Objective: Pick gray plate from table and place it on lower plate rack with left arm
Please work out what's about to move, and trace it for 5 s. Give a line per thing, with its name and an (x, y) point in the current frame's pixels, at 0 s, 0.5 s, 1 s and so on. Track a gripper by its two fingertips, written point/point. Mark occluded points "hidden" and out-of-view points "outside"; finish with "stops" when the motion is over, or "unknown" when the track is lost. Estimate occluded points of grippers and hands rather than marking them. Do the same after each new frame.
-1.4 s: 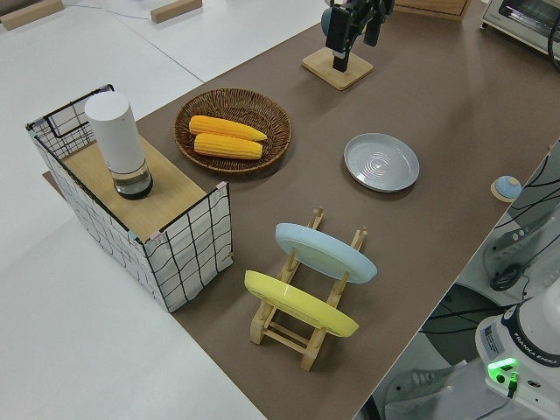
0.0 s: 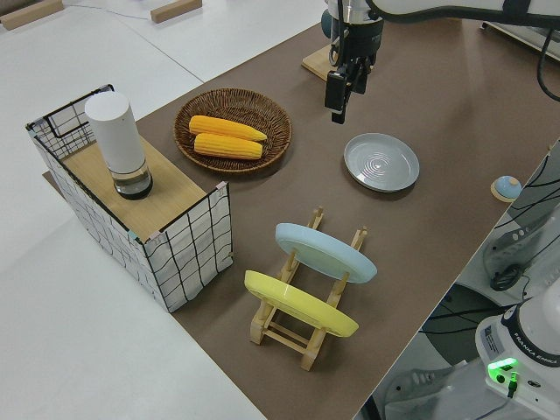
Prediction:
gray plate: (382, 162) (382, 162) (382, 162) (382, 162) (382, 163) (378, 161) (373, 158) (369, 160) (364, 163) (354, 168) (345, 172)
black robot gripper: (338, 122)/(359, 92) (346, 155)/(363, 126) (355, 188)/(368, 159) (359, 193)/(370, 164) (362, 193)/(371, 164) (363, 190)/(369, 170) (364, 186)/(366, 177) (360, 182)/(362, 176) (355, 178)/(357, 173) (345, 174)/(348, 168) (336, 169)/(339, 164)

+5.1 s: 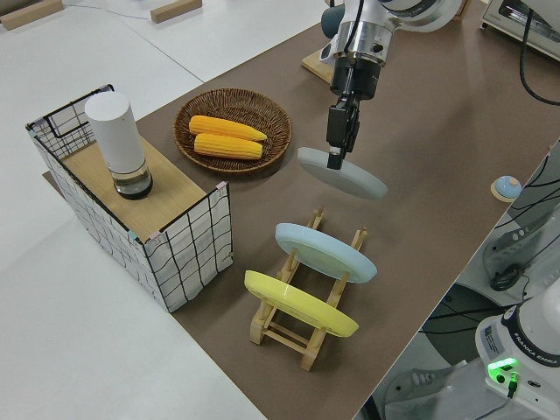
gray plate: (342, 173) (344, 190) (346, 205) (349, 211) (350, 214) (346, 214) stops
black robot gripper: (333, 168)/(337, 163) (336, 177)/(339, 172) (338, 186)/(341, 180) (341, 194)/(343, 188) (342, 200)/(344, 194) (337, 202)/(341, 194) (341, 186)/(347, 169) (349, 161)/(356, 132) (340, 133)/(354, 103) (327, 105)/(349, 76) (333, 92)/(358, 63)

